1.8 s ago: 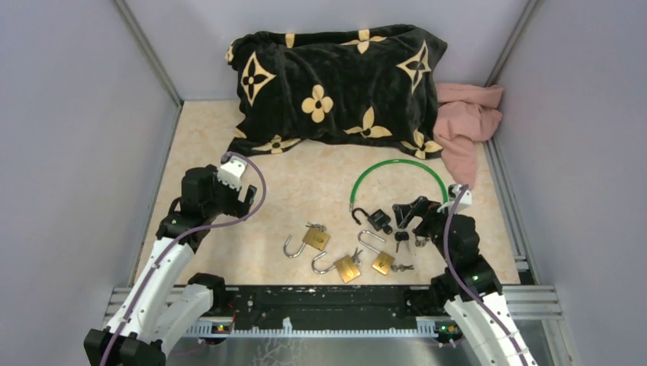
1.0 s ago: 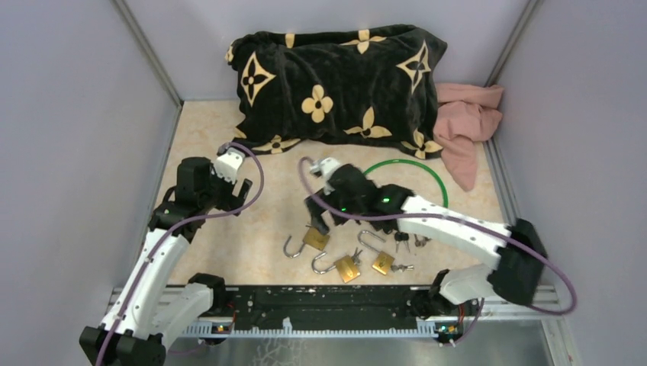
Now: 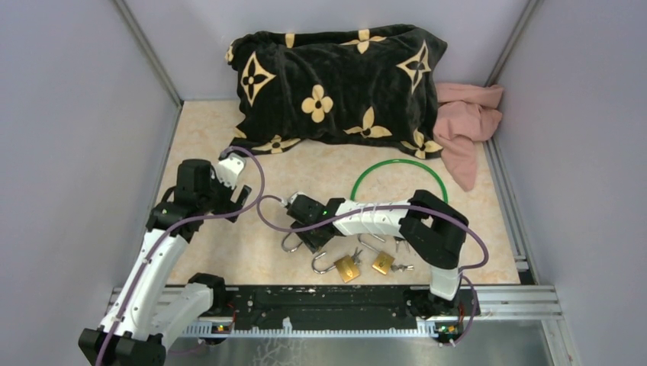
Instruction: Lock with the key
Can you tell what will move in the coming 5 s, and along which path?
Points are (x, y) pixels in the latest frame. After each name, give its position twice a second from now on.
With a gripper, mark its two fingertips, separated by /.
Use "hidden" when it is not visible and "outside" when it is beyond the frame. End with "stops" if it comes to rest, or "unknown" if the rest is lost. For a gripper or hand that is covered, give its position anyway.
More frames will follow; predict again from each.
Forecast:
large brass padlock: (307, 240) (311, 233) (308, 232) (306, 233) (305, 232) (307, 217) stops
robot's left gripper: (213, 189)/(240, 204) (244, 194)/(258, 218) (281, 221)/(279, 251) (295, 223)/(292, 242) (297, 230)/(297, 230) (298, 220)/(298, 220) (298, 214)/(298, 214) (289, 213)/(289, 213) (291, 217)/(291, 218) (291, 218)/(291, 219) (289, 214)/(292, 227)
robot's right gripper: (313, 246)/(324, 236) (318, 241)/(331, 234) (315, 238)/(327, 234) (313, 238)/(326, 234) (313, 236)/(326, 233) (313, 242)/(333, 227) (334, 235)/(346, 206) (311, 229)/(316, 201) (305, 228)/(305, 208) (300, 223)/(300, 218) (303, 220)/(304, 216)

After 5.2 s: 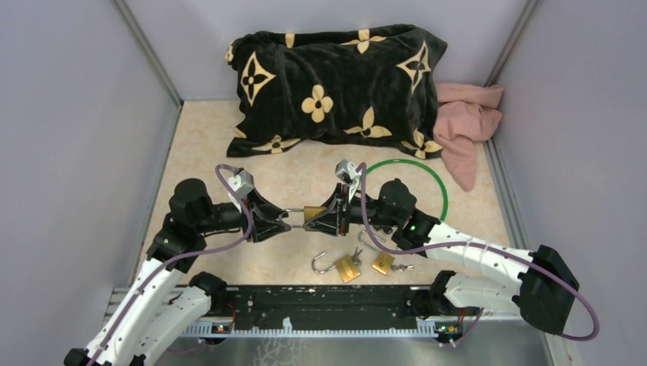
large brass padlock: (308, 216) (307, 218) (306, 216) (305, 205) (304, 194) (301, 182) (297, 175) (292, 167) (295, 173) (301, 197) (301, 231)
robot's left gripper: (288, 214)/(290, 226) (290, 221)/(290, 225) (292, 222)/(292, 223) (294, 213)/(294, 214) (294, 197)/(295, 198) (290, 181)/(291, 182) (289, 173)/(290, 174) (286, 168)/(287, 169) (286, 171)/(288, 172) (296, 205)/(297, 207) (297, 235)/(298, 236)
robot's right gripper: (303, 222)/(304, 218) (303, 225)/(303, 221) (301, 222)/(302, 217) (297, 213)/(298, 209) (295, 197)/(296, 193) (290, 186)/(292, 182) (287, 178)/(289, 175) (281, 173)/(283, 170) (281, 175)/(283, 171) (296, 211)/(298, 199) (313, 251)/(317, 233)

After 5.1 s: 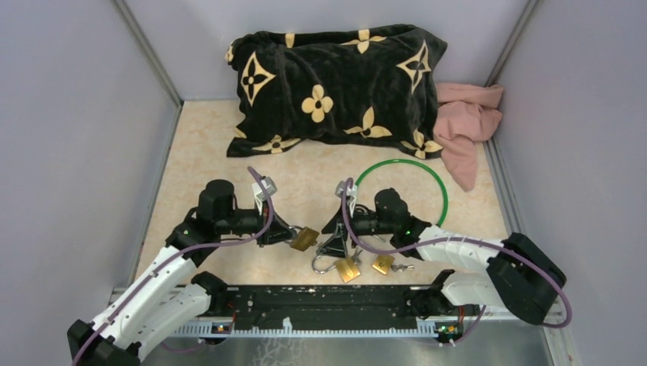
large brass padlock: (301, 238) (302, 237) (302, 236) (301, 235) (302, 230) (306, 230) (312, 234) (316, 241) stops
silver keys on a ring: (319, 246) (316, 250) (320, 245) (320, 244) (321, 241) (326, 240) (335, 243) stops
robot's left gripper: (297, 233)/(297, 234) (297, 230)/(297, 232) (297, 230)/(297, 232) (297, 229)/(297, 231) (296, 219)/(296, 221) (296, 221)/(296, 223) (295, 213)/(296, 215) (295, 222)/(295, 222) (304, 236)/(301, 261) (310, 231)/(306, 248) (317, 225)/(311, 251)
robot's right gripper: (316, 250)/(321, 231) (316, 248)/(318, 229) (312, 244)/(312, 240) (311, 245)/(311, 245) (316, 234)/(316, 233) (320, 234)/(320, 233) (324, 231)/(324, 230) (335, 245)/(335, 245) stops

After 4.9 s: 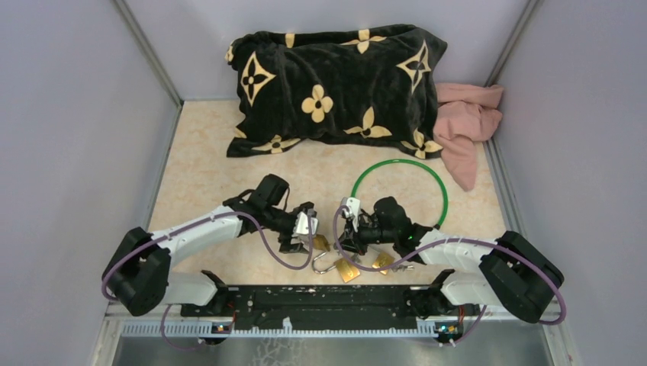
large brass padlock: (316, 242) (317, 242) hidden (311, 234) (306, 238) (305, 237) (299, 235) (269, 229) (266, 225) (261, 211) (256, 206)
silver keys on a ring: (337, 247) (337, 247) (334, 245) (330, 238) (325, 242) (324, 240) (323, 235) (330, 231) (318, 232) (299, 225) (279, 211)
robot's left gripper: (316, 225)/(309, 251) (323, 245)/(322, 247) (315, 244)/(315, 248) (314, 236)/(313, 241) (311, 239)/(311, 243) (311, 239)/(311, 243) (300, 239)/(300, 243) (281, 232)/(282, 236) (266, 212)/(276, 236) (254, 189)/(271, 211) (234, 180)/(261, 193)
robot's right gripper: (334, 245)/(334, 244) (332, 245)/(333, 244) (327, 251)/(335, 225) (322, 254)/(325, 227) (319, 239)/(321, 222) (316, 235)/(317, 231) (323, 228)/(324, 228) (328, 223)/(329, 223) (314, 230)/(315, 230) (294, 222)/(294, 222) (274, 207)/(275, 206)

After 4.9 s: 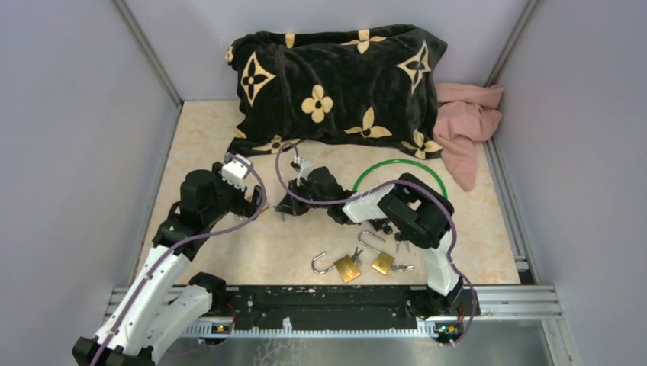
silver keys on a ring: (280, 212) (271, 202) (270, 201) (270, 201) (270, 201) (270, 201) (270, 201) (270, 201) (270, 201) hidden (270, 201)
black padlock: (373, 218) (373, 218) (373, 218) (373, 218) (373, 218) (371, 217) (363, 215) (329, 218) (294, 230) (290, 230) (288, 231)
black-headed keys: (398, 238) (398, 238) (398, 238) (398, 238) (398, 238) (398, 237) (391, 234) (353, 228) (319, 236) (313, 236) (310, 242)
robot's left gripper: (238, 181)/(265, 196) (215, 180)/(245, 185) (222, 186)/(250, 194) (228, 188)/(255, 199) (230, 188)/(257, 199) (230, 188)/(257, 199) (249, 193)/(268, 209) (280, 196)/(284, 221) (281, 214)/(283, 234) (281, 227)/(281, 228) (275, 223)/(274, 231)
robot's right gripper: (276, 208)/(277, 208) (266, 195)/(267, 195) (275, 191)/(295, 183) (361, 232)/(388, 220) (377, 230)/(398, 220) (375, 226)/(385, 219) (368, 220)/(379, 210) (328, 229)/(337, 217) (291, 237)/(299, 222) (287, 237)/(293, 220) (285, 242)/(290, 225)

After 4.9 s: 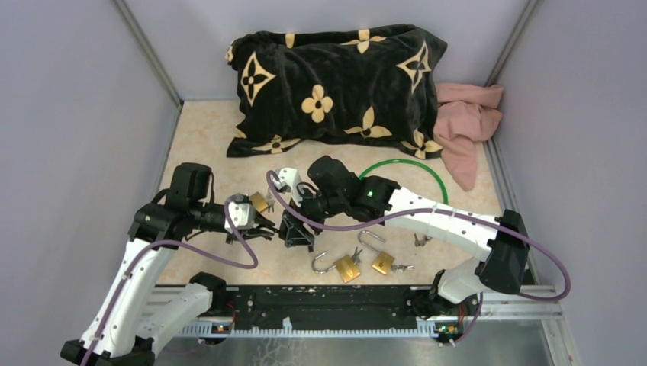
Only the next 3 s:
black padlock: (288, 232) (287, 231) (286, 217) (295, 215) stops
black-headed keys: (310, 242) (309, 243) (309, 224) (316, 220) (319, 217) stops
robot's left gripper: (275, 224)/(274, 233) (275, 226)/(275, 227) (278, 213)/(278, 215) stops
robot's right gripper: (286, 242)/(290, 225) (287, 241)/(292, 224) (285, 245)/(292, 214) (299, 235)/(305, 206) (294, 228)/(296, 200) (294, 223)/(297, 196) (288, 222)/(290, 198)

